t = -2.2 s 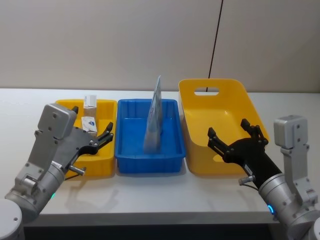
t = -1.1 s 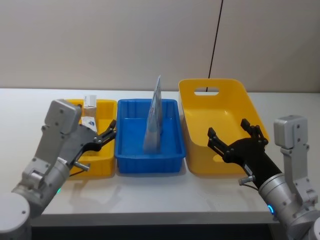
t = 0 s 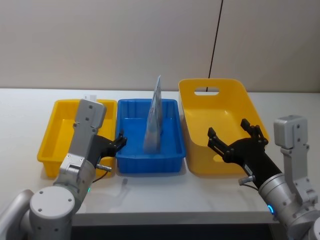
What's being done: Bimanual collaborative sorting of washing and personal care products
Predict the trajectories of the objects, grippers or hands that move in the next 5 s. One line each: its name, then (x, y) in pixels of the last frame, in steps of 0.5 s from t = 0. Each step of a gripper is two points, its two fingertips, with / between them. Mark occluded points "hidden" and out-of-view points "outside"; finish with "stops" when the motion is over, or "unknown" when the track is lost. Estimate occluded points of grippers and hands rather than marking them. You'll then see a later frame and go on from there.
white soap box with blue logo: hidden hidden (90, 134) (90, 134) (90, 134) (90, 134) (90, 134) (89, 134) (84, 133) (85, 117) (87, 101)
robot's left gripper: (88, 122)/(120, 132) (88, 128)/(120, 137) (81, 129)/(112, 136) (76, 128)/(106, 135) (73, 128)/(103, 134) (74, 128)/(104, 133) (80, 130)/(102, 135) (83, 132)/(96, 136) (77, 131)/(88, 134) (67, 112)/(78, 117) (73, 95)/(83, 101)

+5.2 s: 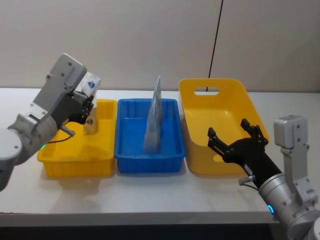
white soap box with blue logo: (87, 94) (102, 89) (117, 91) (127, 96) (137, 113) (139, 138) (137, 155) (134, 159) stops
robot's left gripper: (79, 90)/(89, 97) (94, 84)/(104, 93) (108, 83)/(116, 93) (119, 88)/(125, 99) (128, 102)/(131, 115) (134, 131)/(133, 146) (130, 144)/(129, 158) (128, 147)/(126, 161) stops
robot's right gripper: (211, 129)/(243, 120) (211, 129)/(243, 120) (211, 129)/(243, 120) (211, 129)/(243, 120) (211, 129)/(243, 120) (211, 129)/(243, 120) (211, 129)/(243, 120) (208, 128)/(240, 118) (199, 124)/(228, 109) (189, 125)/(214, 104) (185, 139)/(203, 111)

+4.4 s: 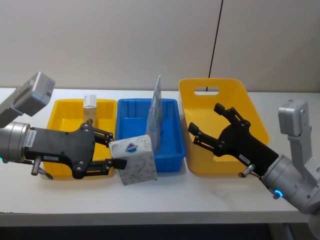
white soap box with blue logo: (133, 160) (133, 160) (133, 160) (133, 160) (133, 160) (133, 160) (133, 160) (133, 160) (134, 161) (134, 161) (145, 153)
robot's left gripper: (127, 148)/(126, 162) (127, 148)/(126, 162) (127, 148)/(126, 162) (127, 148)/(126, 162) (127, 148)/(126, 162) (127, 148)/(126, 162) (127, 148)/(126, 162) (127, 148)/(126, 162) (127, 148)/(126, 162) (128, 144)/(126, 166) (128, 136)/(125, 175)
robot's right gripper: (191, 124)/(217, 105) (186, 135)/(204, 108) (188, 158)/(198, 125) (188, 176)/(191, 139) (172, 171)/(176, 135) (157, 177)/(161, 139) (140, 181)/(144, 142) (129, 176)/(134, 142) (131, 169)/(133, 153) (131, 168)/(133, 153) (138, 161)/(140, 147)

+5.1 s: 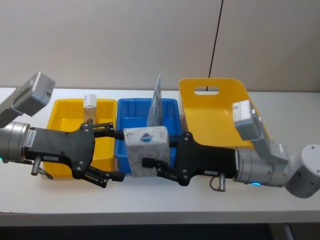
white soap box with blue logo: (147, 151) (174, 135) (196, 118) (210, 104) (226, 94) (239, 87) (246, 80) (247, 73) (240, 70) (234, 72) (229, 74)
robot's right gripper: (143, 158)/(145, 144) (171, 141)/(174, 128) (189, 123)/(195, 112) (204, 107)/(212, 99) (219, 97)/(229, 90) (233, 90)/(244, 85) (242, 81)/(254, 78) (243, 71)/(254, 68) (235, 67)/(246, 65) (231, 69)/(242, 67) (225, 71)/(235, 70)

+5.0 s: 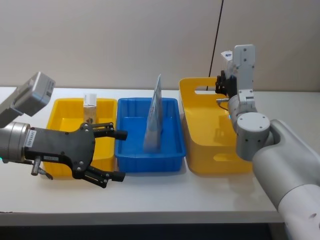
white soap box with blue logo: (229, 74) hidden hidden hidden (224, 113) stops
robot's right gripper: (225, 71)/(235, 70) (217, 79)/(227, 78) (216, 83)/(225, 81) (210, 80)/(233, 76) (206, 78)/(235, 73) (202, 74)/(231, 71) (213, 73)/(244, 68) (217, 84)/(251, 76) (208, 103)/(241, 93) (194, 124)/(226, 113) (181, 134)/(212, 122)

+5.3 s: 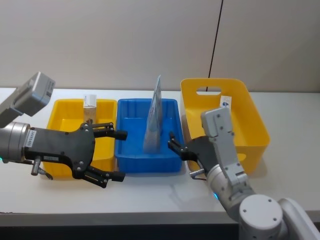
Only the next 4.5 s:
silvery stand-up refill pouch: (153, 126) (153, 126) (153, 126) (153, 126) (153, 126) (153, 126) (156, 127) (161, 127) (159, 126) (154, 124)
robot's right gripper: (172, 133)/(204, 121) (161, 125)/(191, 113) (151, 121)/(180, 108) (140, 121)/(168, 108) (138, 119)/(166, 106) (142, 117)/(171, 107) (150, 116)/(173, 110) (158, 115)/(168, 113) (153, 114)/(156, 114) (145, 110)/(147, 110)

